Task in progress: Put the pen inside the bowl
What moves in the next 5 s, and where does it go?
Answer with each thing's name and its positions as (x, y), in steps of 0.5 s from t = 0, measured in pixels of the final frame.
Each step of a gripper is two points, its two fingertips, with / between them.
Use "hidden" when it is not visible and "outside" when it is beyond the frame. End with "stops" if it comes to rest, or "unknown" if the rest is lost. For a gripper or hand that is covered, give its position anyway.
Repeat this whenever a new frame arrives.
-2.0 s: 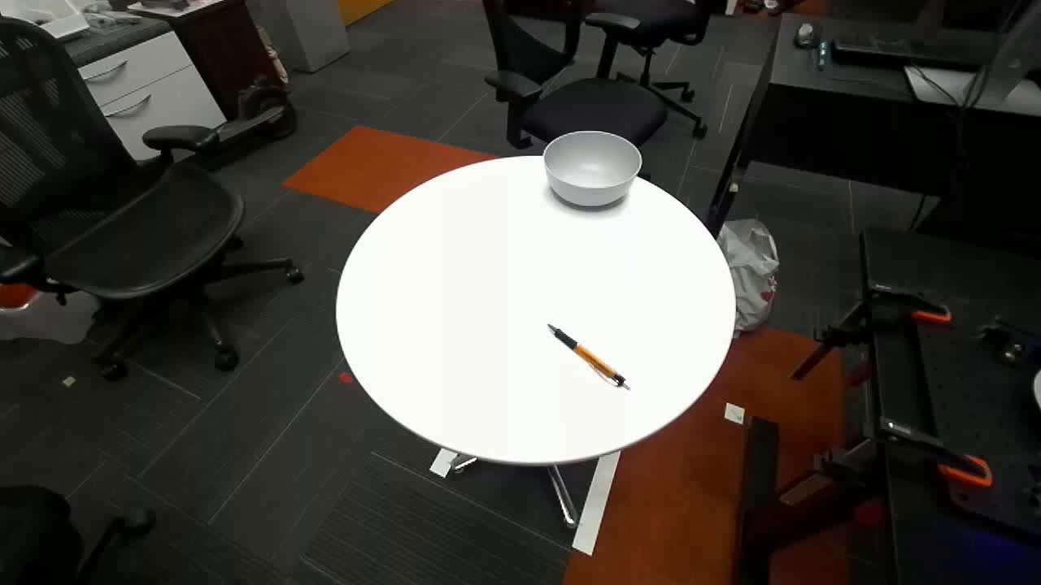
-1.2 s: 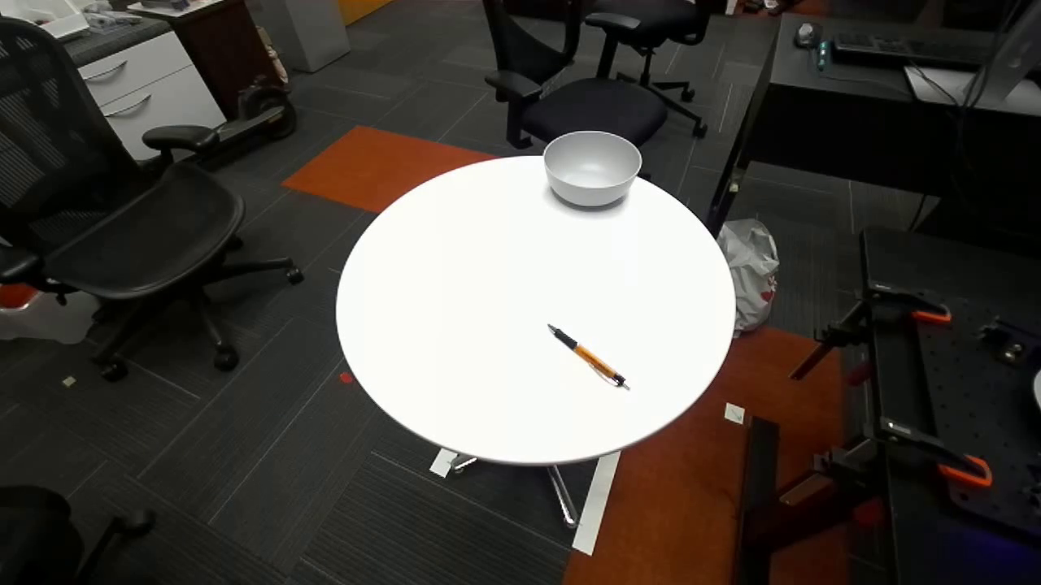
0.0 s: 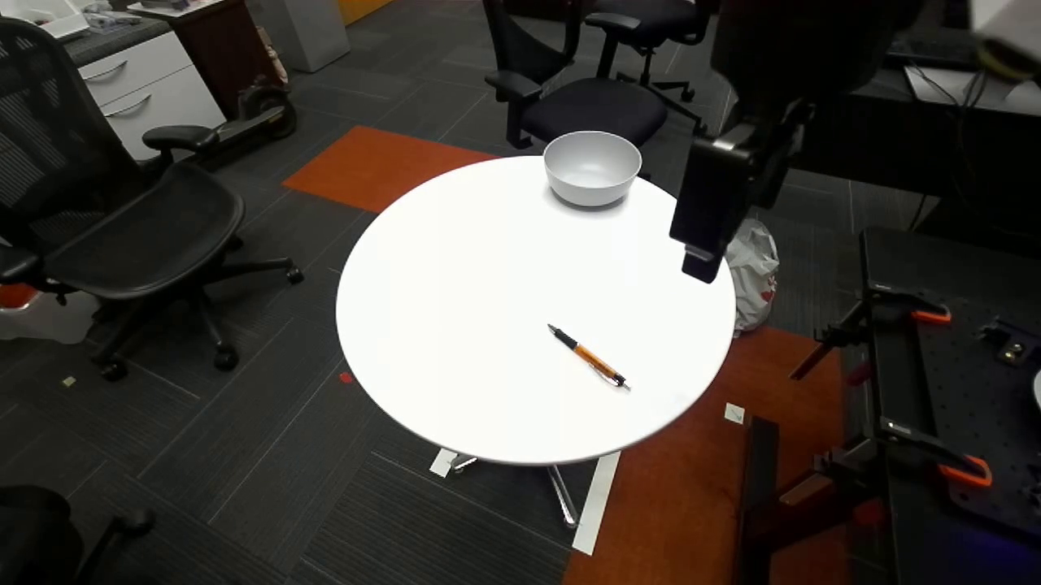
orange and black pen: (589, 357) (589, 357) (589, 357) (589, 357) (589, 357) (589, 357) (589, 357) (589, 357) (589, 357) (581, 353) (568, 297)
gripper: (750, 205)/(697, 270) (683, 243)/(633, 296) (661, 266)/(612, 315) (658, 250)/(605, 298) (636, 262)/(582, 303) (605, 285)/(555, 324) (588, 300)/(543, 341) (584, 314)/(543, 356) (570, 332)/(549, 352) (562, 340)/(556, 345) (549, 274)/(542, 278)

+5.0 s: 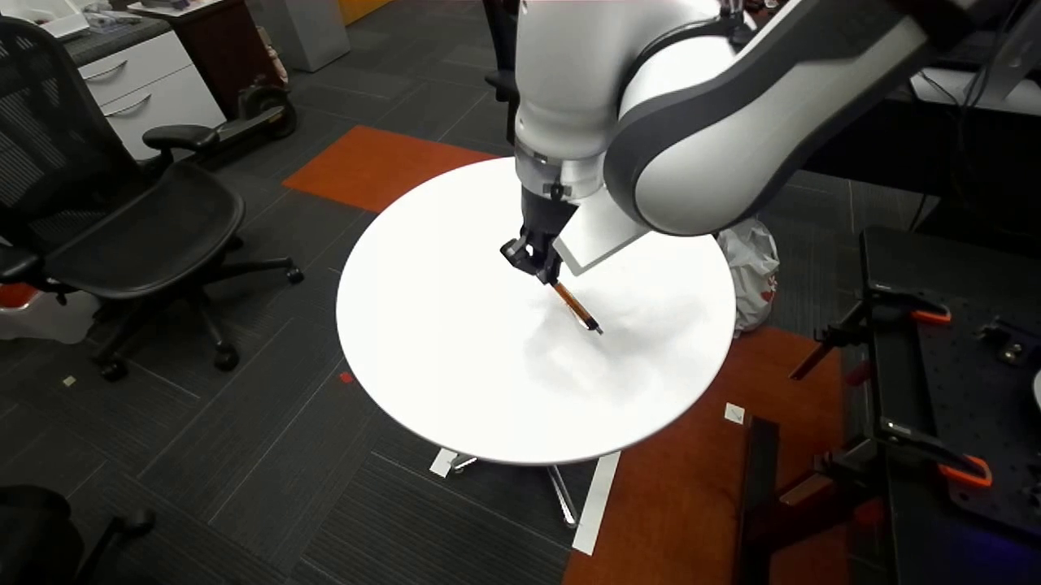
orange and black pen: (568, 297) (562, 186) (568, 122) (574, 107) (576, 142) (589, 173) stops
gripper: (549, 274)/(542, 278) (550, 160)/(542, 163) (563, 99)/(555, 101) (575, 77)/(567, 78) (580, 100)/(572, 101) (590, 109)/(554, 114) (592, 108)/(551, 113) (599, 120)/(548, 127) (604, 140)/(554, 145) (606, 149)/(565, 153) (599, 163)/(581, 165)

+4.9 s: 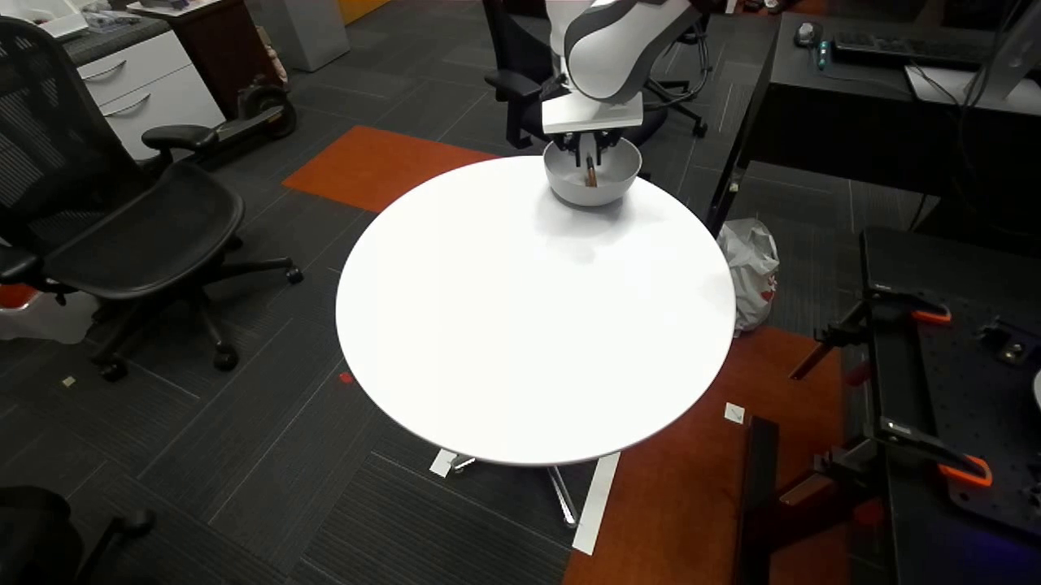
orange and black pen: (589, 177) (589, 177) (588, 176) (585, 154) (584, 139) (577, 175) (594, 221) (627, 255) (641, 271) stops
gripper: (599, 160)/(579, 161) (604, 171)/(580, 173) (593, 173)/(586, 174) (589, 154)/(582, 154) (588, 125)/(580, 126) (576, 161)/(567, 162) (584, 206)/(575, 208) (623, 240)/(615, 243) (642, 260)/(628, 267) (659, 240)/(616, 259) (679, 212)/(622, 233)

